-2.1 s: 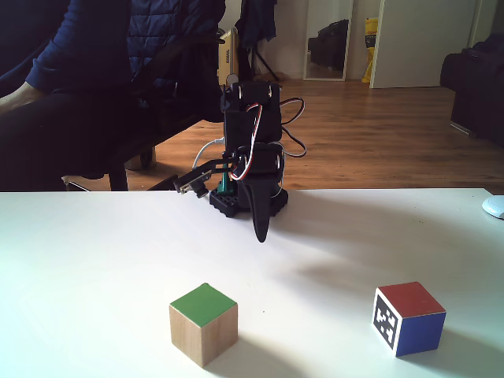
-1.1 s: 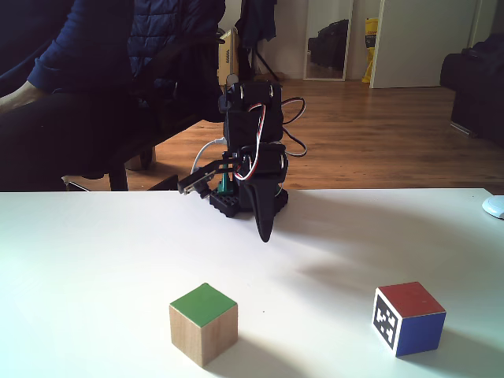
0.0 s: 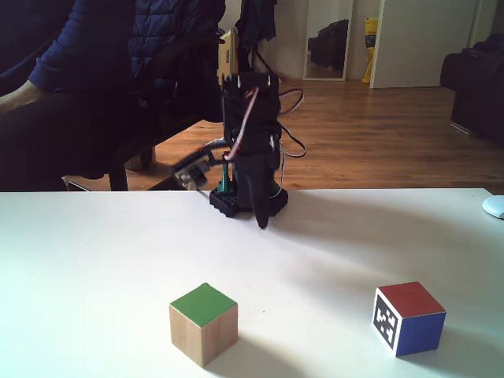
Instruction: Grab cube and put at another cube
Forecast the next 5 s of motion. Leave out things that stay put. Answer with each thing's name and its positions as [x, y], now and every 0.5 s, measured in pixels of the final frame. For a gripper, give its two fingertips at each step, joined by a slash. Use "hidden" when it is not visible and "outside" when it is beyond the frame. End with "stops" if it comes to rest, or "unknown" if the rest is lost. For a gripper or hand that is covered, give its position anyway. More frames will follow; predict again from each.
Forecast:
wooden cube with green top: [204, 324] [204, 324] [204, 324] [204, 324] [204, 324] [204, 324] [203, 323] [201, 321] [247, 278] [328, 225] [377, 223]
black robot gripper: [263, 228]/[262, 224] [244, 240]/[254, 231] [225, 253]/[245, 238] [206, 266]/[237, 245] [169, 284]/[214, 255] [165, 315]/[216, 277] [169, 327]/[218, 287] [171, 327]/[214, 291] [226, 283]/[253, 252] [318, 230]/[320, 210] [371, 228]/[365, 208]

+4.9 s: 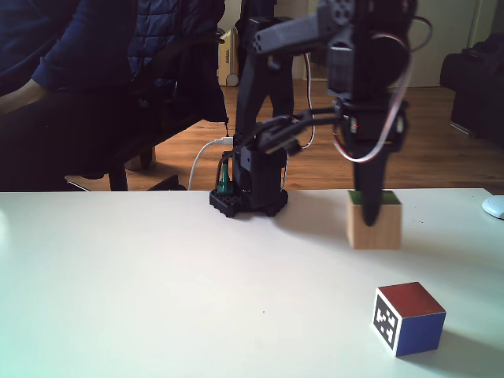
wooden cube with green top: [375, 220] [385, 234] [396, 248] [406, 261] [412, 264] [415, 272] [417, 275] [417, 280] stops
black robot gripper: [369, 225]/[363, 206] [380, 239]/[373, 218] [390, 254]/[382, 231] [400, 268]/[392, 244] [405, 270]/[397, 246] [408, 279]/[400, 254] [412, 283]/[401, 256] [414, 273]/[401, 242] [391, 169]/[379, 156] [323, 93]/[319, 88] [289, 128]/[286, 125]

